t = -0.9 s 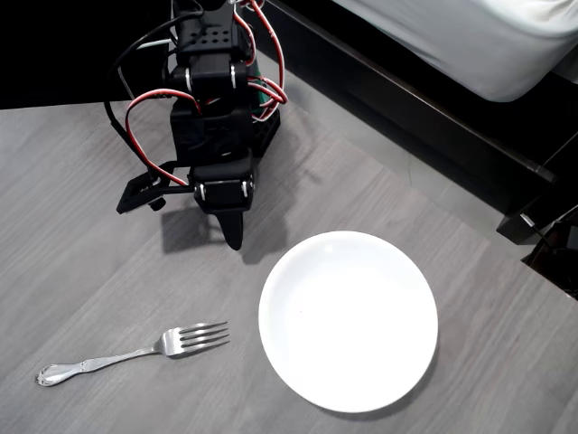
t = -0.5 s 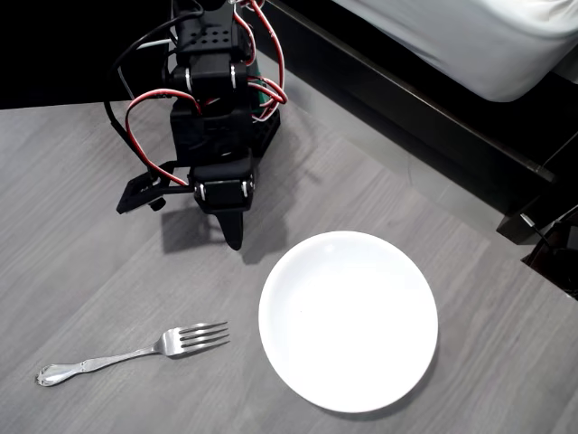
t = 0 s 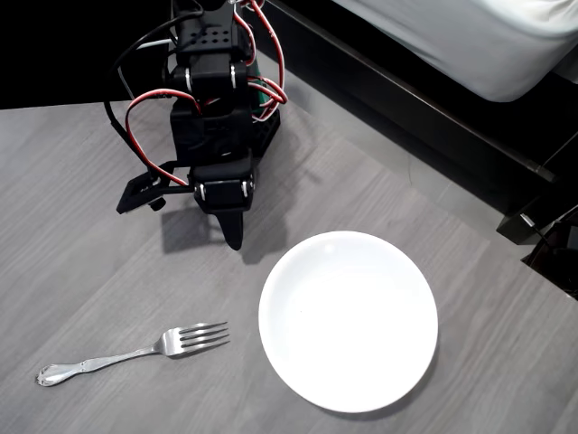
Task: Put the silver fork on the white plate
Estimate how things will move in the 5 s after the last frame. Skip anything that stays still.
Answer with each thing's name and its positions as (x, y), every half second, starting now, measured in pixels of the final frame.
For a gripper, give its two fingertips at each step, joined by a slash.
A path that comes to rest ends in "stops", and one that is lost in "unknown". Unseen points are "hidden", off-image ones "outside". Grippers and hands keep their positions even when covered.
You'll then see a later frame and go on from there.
silver fork: (133, 354) (133, 354) (133, 354) (133, 354) (133, 354) (133, 354) (133, 354) (133, 354) (130, 353) (126, 342) (128, 345)
gripper: (235, 247)/(235, 247) (235, 247)/(235, 247) (235, 247)/(235, 247) (206, 252)/(206, 252) (144, 284)/(145, 286) (162, 310)/(165, 348) (163, 329)/(167, 368) (174, 329)/(179, 361) (173, 335)/(175, 349) (172, 323)/(174, 337) (178, 321)/(181, 336)

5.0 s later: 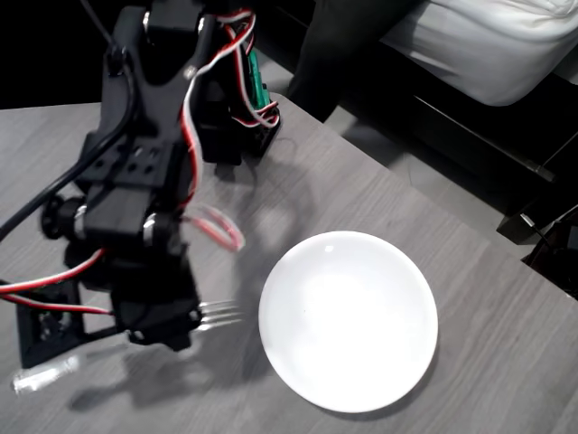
silver fork: (128, 345) (237, 344) (295, 351) (310, 355) stops
gripper: (178, 321)/(181, 336) (278, 309)/(286, 322) (337, 303)/(347, 315) (344, 312)/(357, 327) (342, 302)/(368, 332) (256, 293)/(259, 302) (219, 239)/(219, 239) (234, 253)/(234, 253) (220, 252)/(220, 252) stops

